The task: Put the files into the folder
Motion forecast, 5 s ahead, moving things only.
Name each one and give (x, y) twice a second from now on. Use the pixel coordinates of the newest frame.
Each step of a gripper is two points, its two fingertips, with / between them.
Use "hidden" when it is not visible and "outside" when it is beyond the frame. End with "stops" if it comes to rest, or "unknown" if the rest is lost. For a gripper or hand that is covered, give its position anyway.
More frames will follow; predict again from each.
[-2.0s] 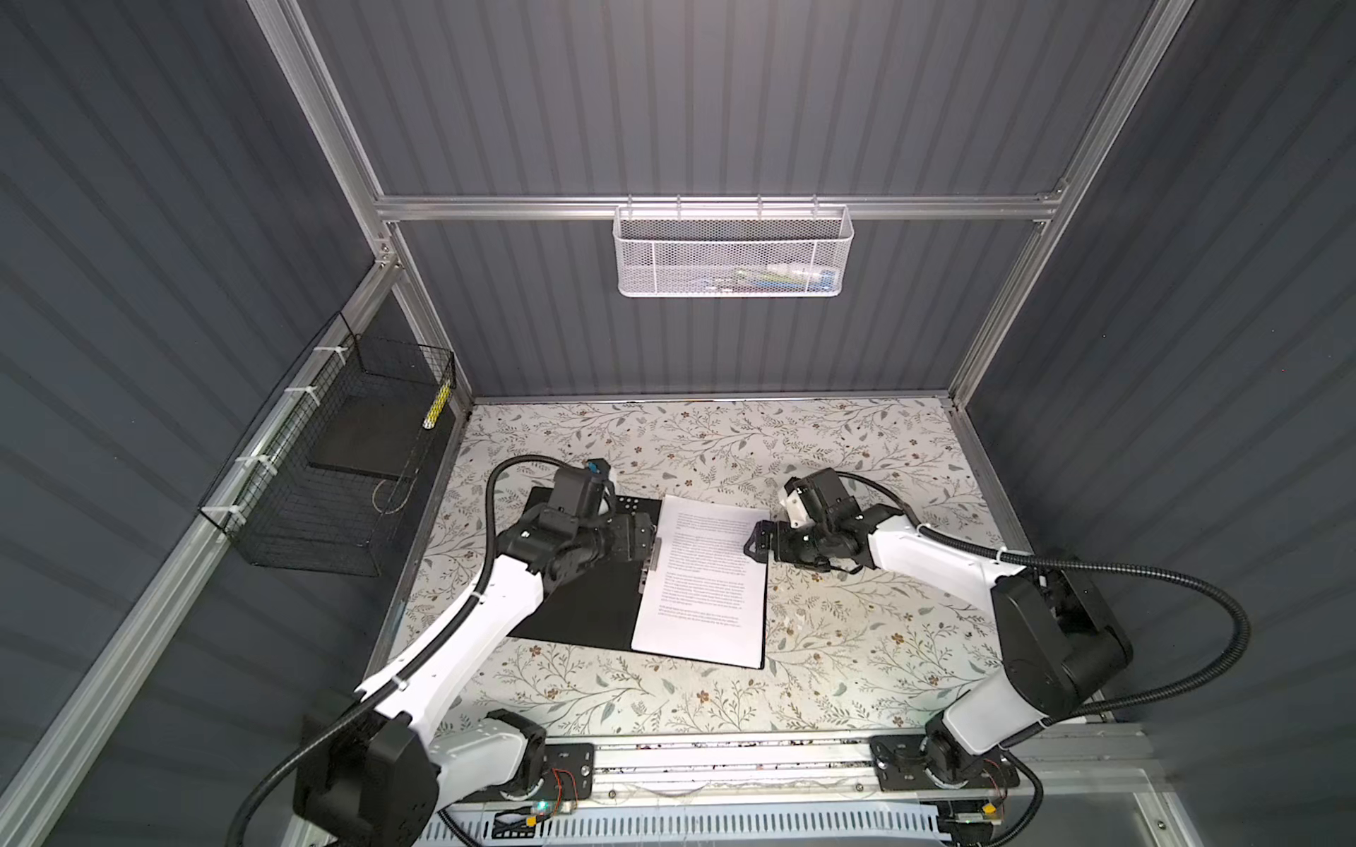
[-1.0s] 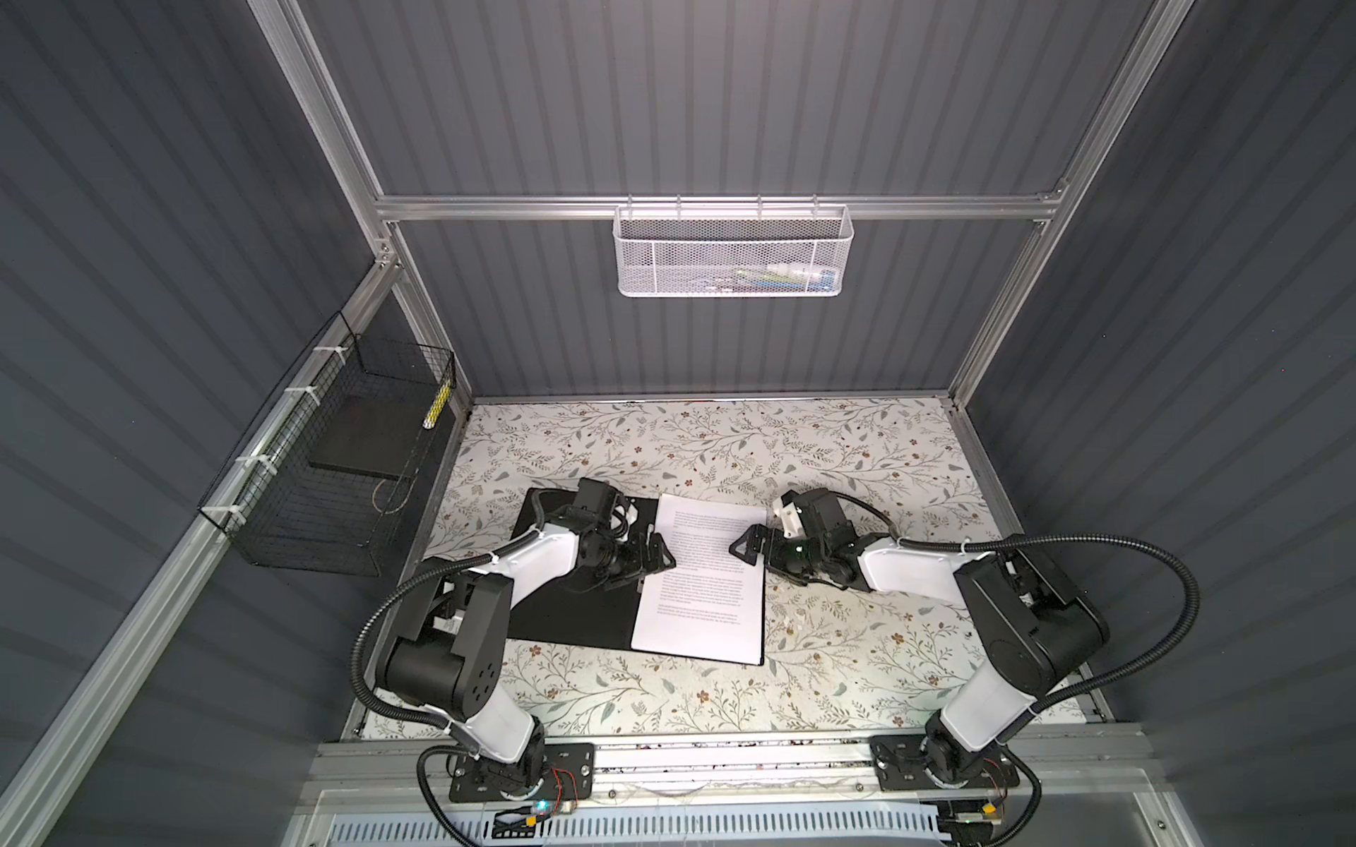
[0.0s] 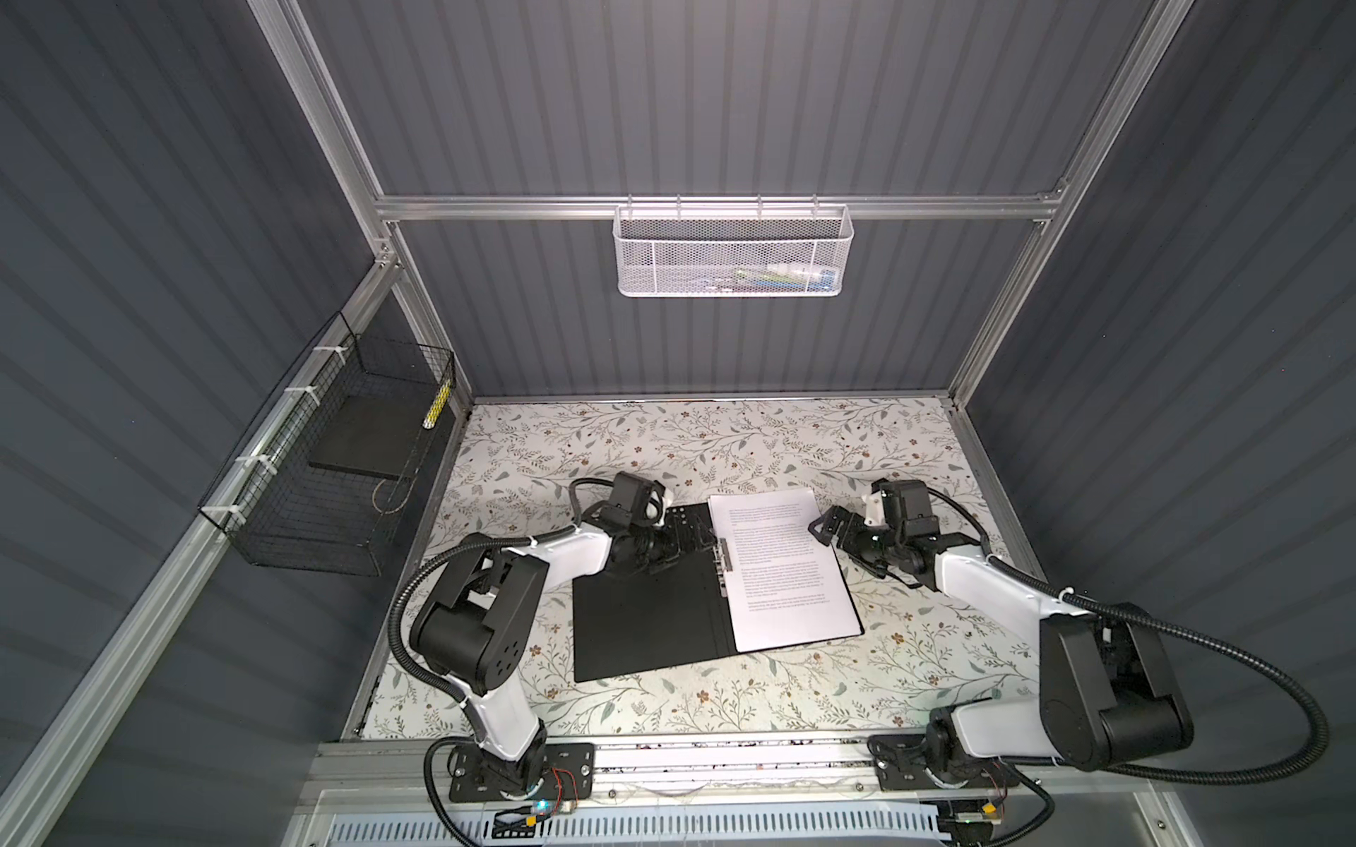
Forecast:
robot's left gripper: (682, 559)/(718, 542) (705, 533)/(734, 515) (713, 531)/(739, 512) (726, 529)/(749, 509) (742, 547)/(766, 530) (728, 517)/(758, 509) (638, 579)/(681, 571) (631, 628)/(673, 617) stops
robot's right gripper: (810, 528)/(847, 552) (791, 537)/(826, 556) (790, 539)/(825, 558) (787, 541)/(821, 560) (797, 535)/(831, 557) (834, 502)/(856, 534) (753, 538)/(768, 559) (715, 543)/(723, 557) (714, 551)/(720, 562) stops

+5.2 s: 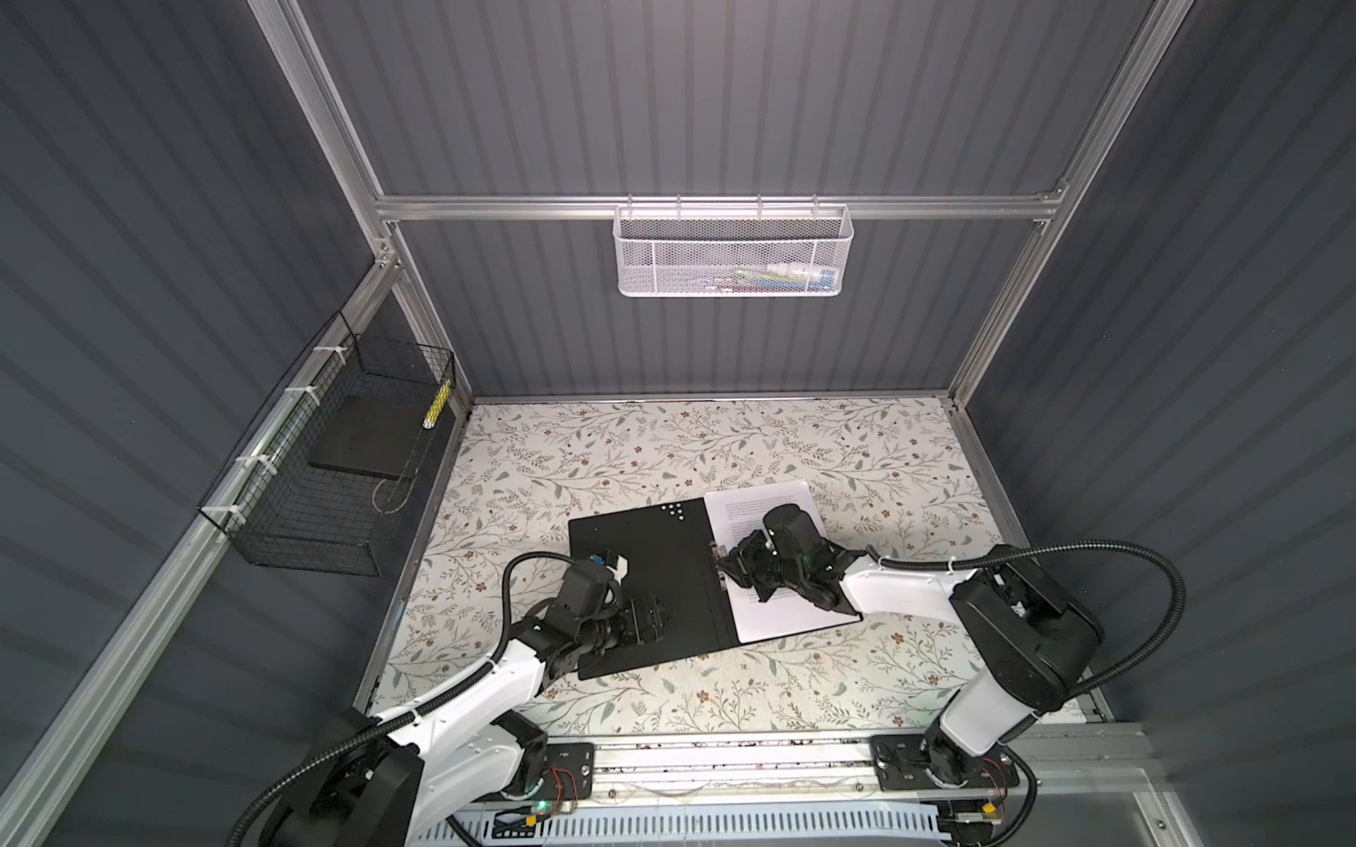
robot's left gripper: (630, 625)/(672, 614) (632, 615)/(673, 601) (625, 613)/(667, 595) stops
robot's right gripper: (718, 562)/(719, 563) (727, 566)/(728, 568) (733, 580)/(734, 581) (734, 583)/(735, 584) (735, 585)/(736, 586) (733, 578)/(734, 580) (731, 577)/(732, 578) (732, 577)/(733, 578) (741, 583)/(742, 584) stops

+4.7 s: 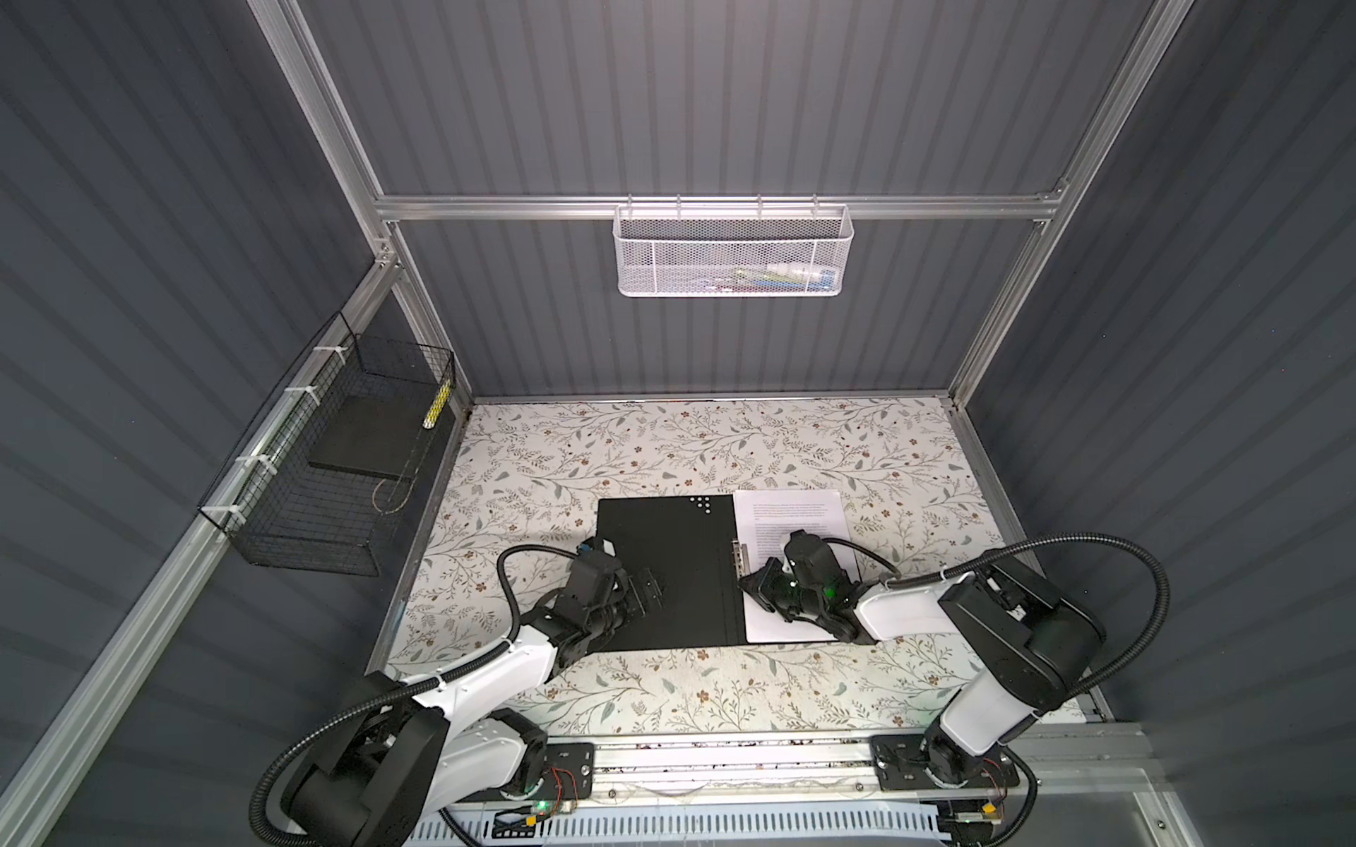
white printed paper sheets: (801, 565) (803, 567) (803, 567) (803, 567) (803, 567) (803, 567) (803, 567) (807, 564) (771, 560) hidden hidden
robot's left gripper: (623, 608)/(664, 586) (623, 608)/(664, 586) (623, 608)/(664, 586) (623, 608)/(664, 586) (630, 588)/(674, 575) (573, 563)/(615, 539) (585, 575)/(621, 547) (601, 558)/(629, 528) (667, 506)/(692, 491) (786, 559)/(822, 552) (621, 461)/(666, 448)
robot's right gripper: (741, 583)/(742, 584) (741, 584)/(744, 587) (739, 582)/(745, 588) (739, 580)/(747, 588) (795, 531)/(827, 554) (854, 531)/(889, 564) (846, 537)/(873, 574) (838, 529)/(864, 565) (808, 527)/(834, 561) (888, 474)/(906, 515) (911, 490)/(949, 520)

